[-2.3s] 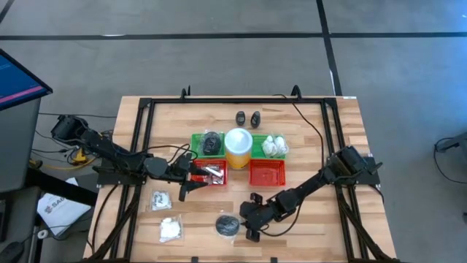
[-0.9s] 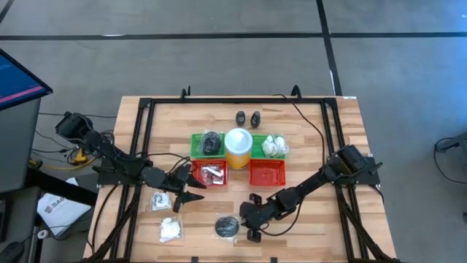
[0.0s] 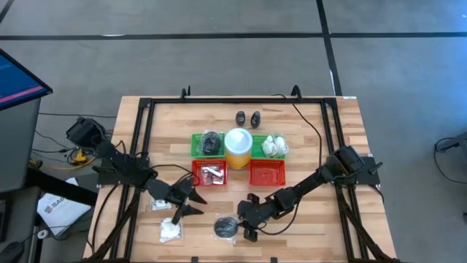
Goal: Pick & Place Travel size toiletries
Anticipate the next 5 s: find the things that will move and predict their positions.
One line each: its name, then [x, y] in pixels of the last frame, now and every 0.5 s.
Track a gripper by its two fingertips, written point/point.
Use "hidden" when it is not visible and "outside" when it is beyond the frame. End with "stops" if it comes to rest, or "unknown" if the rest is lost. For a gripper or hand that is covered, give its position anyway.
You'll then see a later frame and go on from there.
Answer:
bagged black round item: [225, 228] [222, 230] [218, 233] [214, 235] [214, 235] [214, 235] [215, 233] [216, 229] [218, 226] [218, 224] [219, 222]
robot's left gripper: [206, 204]/[204, 213] [207, 215]/[203, 224] [200, 226]/[196, 235] [200, 238]/[197, 247] [202, 242]/[199, 250] [203, 240]/[202, 248] [203, 242]/[203, 247] [205, 237]/[204, 243] [209, 232]/[209, 237] [210, 231]/[210, 237] [212, 227]/[212, 233]
robot's right gripper: [238, 225]/[239, 219] [234, 224]/[234, 223] [234, 226]/[234, 224] [234, 227]/[234, 224] [234, 229]/[234, 226] [234, 231]/[234, 225] [234, 231]/[234, 225] [233, 232]/[233, 225] [227, 226]/[228, 220] [227, 224]/[228, 218] [227, 219]/[227, 217]

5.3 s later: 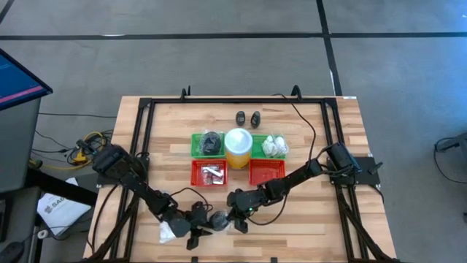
bagged black round item: [220, 221] [226, 218] [230, 204] [231, 193] [231, 187] [230, 179] [230, 174] [230, 172] [226, 169] [217, 156] [210, 146]
robot's left gripper: [211, 229]/[211, 234] [209, 224]/[209, 229] [211, 215]/[210, 222] [215, 195]/[214, 202] [217, 181]/[216, 191] [219, 172]/[218, 183] [223, 168]/[222, 175] [222, 171]/[222, 172] [221, 170]/[221, 170] [211, 157]/[211, 158] [205, 145]/[205, 146]
robot's right gripper: [227, 220]/[227, 220] [233, 217]/[233, 217] [238, 202]/[238, 202] [241, 192]/[241, 192] [242, 187]/[242, 187] [240, 179]/[240, 179] [239, 175]/[239, 175] [240, 176]/[240, 174] [242, 178]/[243, 171] [246, 183]/[247, 175] [251, 196]/[251, 188]

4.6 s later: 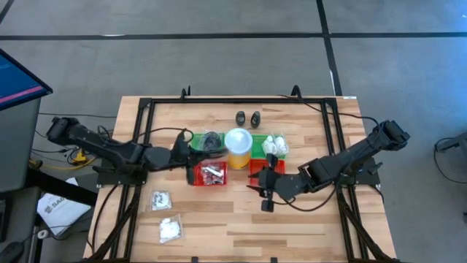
bagged black round item: [215, 153] [209, 144] stops
robot's left gripper: [209, 154]/[210, 154] [203, 144]/[204, 145] [202, 144]/[202, 145] [201, 145]/[201, 146] [204, 148]/[204, 149] [204, 146]/[205, 149] [202, 141]/[206, 149] [201, 136]/[206, 145] [198, 138]/[202, 147] [196, 160]/[198, 169] [188, 181]/[188, 188]
robot's right gripper: [247, 185]/[248, 178] [251, 198]/[252, 190] stops

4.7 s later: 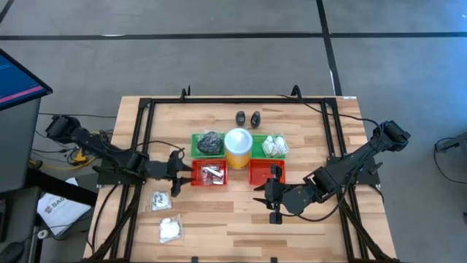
bag of small white items: [161, 200] [160, 200] [160, 202] [159, 202] [158, 205] [155, 208] [153, 212] [152, 214] [150, 217] [147, 217] [159, 214]
robot's left gripper: [194, 170]/[195, 178] [181, 190]/[182, 196] [173, 193]/[174, 197] [171, 190]/[172, 194] [165, 193]/[167, 197] [161, 198]/[162, 202] [154, 195]/[155, 199] [148, 203]/[151, 206] [146, 209]/[148, 213] [142, 213]/[142, 214] [154, 213]/[154, 213]

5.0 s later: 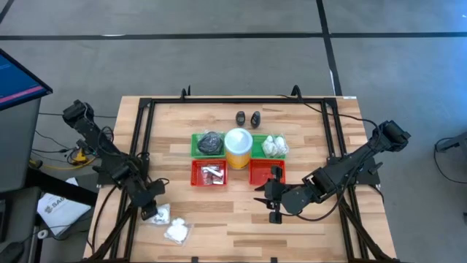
bag of small white items: [159, 214] [179, 210] [195, 193] [205, 175] [215, 169] [229, 166] [230, 168] [230, 168] [247, 167] [271, 156] [271, 150]
robot's left gripper: [154, 213]/[154, 213] [171, 211]/[171, 211] [186, 195]/[186, 195] [196, 177]/[196, 177] [206, 171]/[206, 171] [222, 171]/[222, 171] [223, 172]/[223, 172] [223, 172]/[223, 173] [221, 176]/[221, 185] [218, 186]/[218, 194] [218, 187]/[218, 194]
robot's right gripper: [254, 198]/[254, 191] [253, 198]/[254, 191] [250, 198]/[250, 191] [243, 189]/[244, 182] [239, 184]/[240, 177] [237, 181]/[238, 173] [238, 178]/[238, 178] [238, 178]/[238, 178] [255, 175]/[255, 175] [269, 167]/[269, 167] [270, 157]/[270, 157]

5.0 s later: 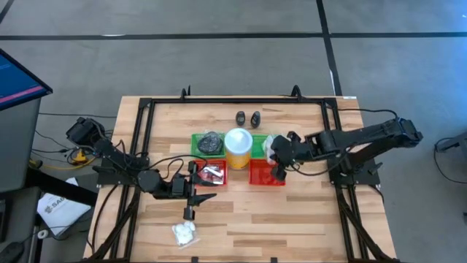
robot's left gripper: [218, 187]/[218, 194] [218, 187]/[218, 195] [219, 187]/[218, 195] [219, 187]/[218, 195] [219, 187]/[218, 195] [219, 187]/[218, 195] [218, 190]/[218, 197] [213, 205]/[212, 212] [202, 224]/[200, 230] [200, 232]/[198, 237] [199, 241]/[198, 247]
robot's right gripper: [270, 157]/[270, 157] [267, 156]/[267, 156] [272, 151]/[272, 151] [267, 153]/[267, 153] [269, 149]/[269, 149] [272, 147]/[272, 147] [269, 148]/[272, 143] [270, 160]/[271, 153] [271, 175]/[271, 168] [272, 178]/[271, 172] [272, 178]/[271, 172]

